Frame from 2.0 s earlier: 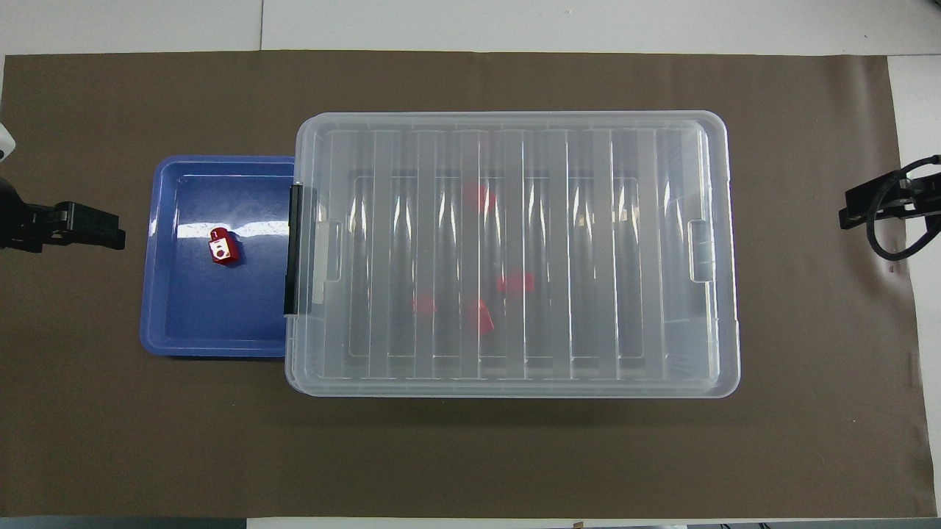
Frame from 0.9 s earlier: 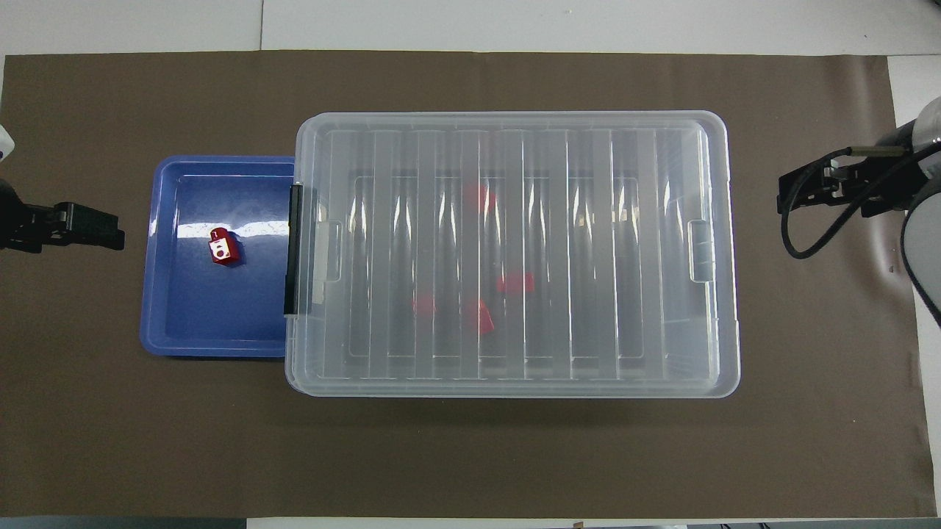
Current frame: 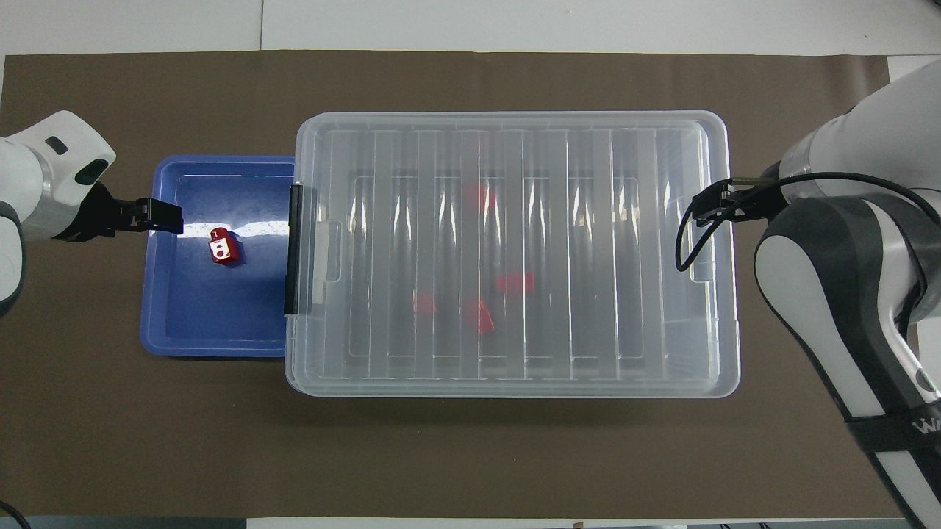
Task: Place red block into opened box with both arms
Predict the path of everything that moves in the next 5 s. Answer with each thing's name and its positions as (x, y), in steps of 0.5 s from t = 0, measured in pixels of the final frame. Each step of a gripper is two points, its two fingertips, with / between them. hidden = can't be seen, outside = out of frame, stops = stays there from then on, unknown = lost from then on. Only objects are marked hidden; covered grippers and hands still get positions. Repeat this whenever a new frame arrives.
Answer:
clear plastic box lid: (513, 254) (514, 254) (530, 254) (557, 255) (587, 256) (613, 257) (638, 257) (646, 257) stops
red block: (223, 245) (224, 245) (225, 245) (227, 245) (220, 237) (193, 221) (211, 204) (307, 225) (368, 241) hidden hidden
robot's left gripper: (173, 222)/(109, 226) (226, 234)/(172, 243) (247, 244)/(197, 255) (251, 245)/(209, 255) (233, 243)/(215, 248) (211, 230)/(191, 235) (230, 218)/(206, 221) (316, 241)/(293, 239) (379, 244)/(358, 242) (395, 239)/(375, 237) (404, 239)/(385, 238)
robot's right gripper: (768, 223)/(702, 220) (764, 239)/(700, 236) (781, 241)/(719, 239) (821, 239)/(759, 241) (847, 238)/(785, 243) (871, 238)/(810, 245) (900, 238)/(839, 249) (909, 239)/(848, 250) (917, 234)/(855, 244) (931, 222)/(866, 235) (927, 224)/(858, 234)

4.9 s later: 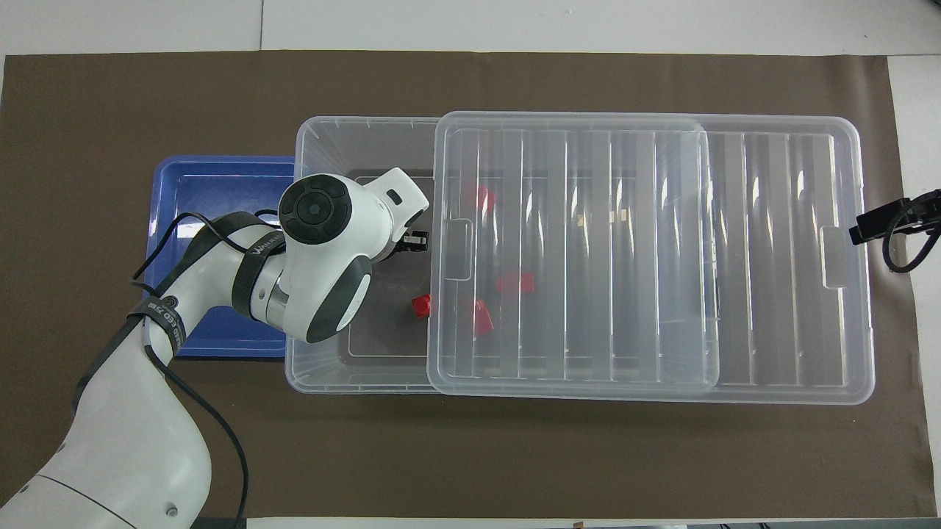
clear plastic box lid: (648, 257) (648, 257) (648, 257) (648, 257) (648, 257) (648, 257) (646, 257) (638, 257) (621, 256) (593, 255) (572, 254)
robot's left gripper: (403, 239)/(385, 238) (400, 238)/(382, 238) (408, 237)/(375, 236) (413, 235)/(361, 232) (399, 238)/(341, 235) (330, 225)/(265, 229) (236, 209)/(170, 213) (153, 208)/(78, 208) (111, 220)/(30, 218) stops
robot's right gripper: (926, 225)/(858, 235) (940, 225)/(870, 235) outside/(879, 228) outside/(912, 223) outside (905, 231)/(904, 231) (872, 228)/(871, 228) (860, 227)/(859, 227) (849, 225)/(848, 225) (812, 222)/(812, 222) (792, 222)/(791, 222)

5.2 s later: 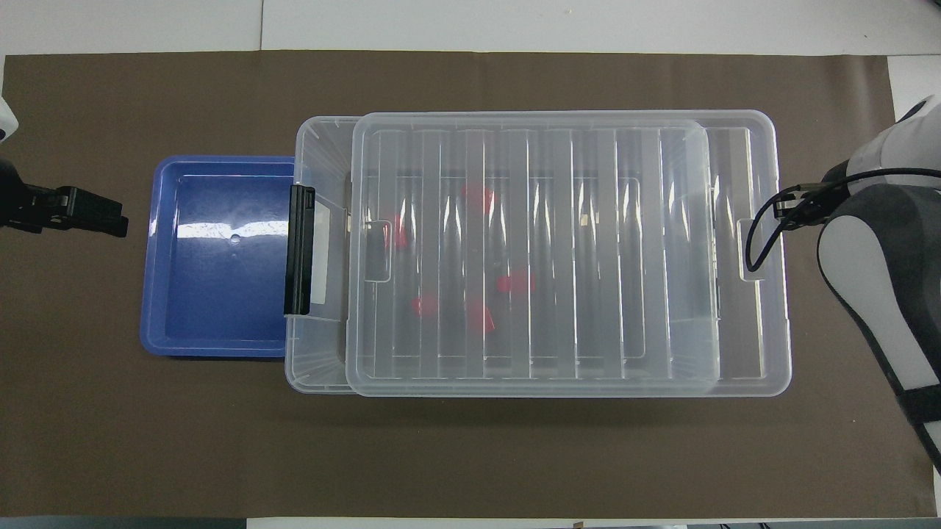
clear plastic box lid: (566, 254) (559, 254) (559, 254) (559, 254) (558, 254) (553, 254) (540, 254) (519, 255) stops
robot's right gripper: (787, 222)/(786, 222) (754, 223)/(754, 223) (755, 224)/(754, 224) (822, 225)/(821, 225) (784, 228)/(783, 228) (769, 228)/(768, 228) (753, 229)/(753, 229) (734, 230)/(734, 230) (732, 231)/(731, 231) (765, 228)/(763, 228) (877, 230)/(812, 227)

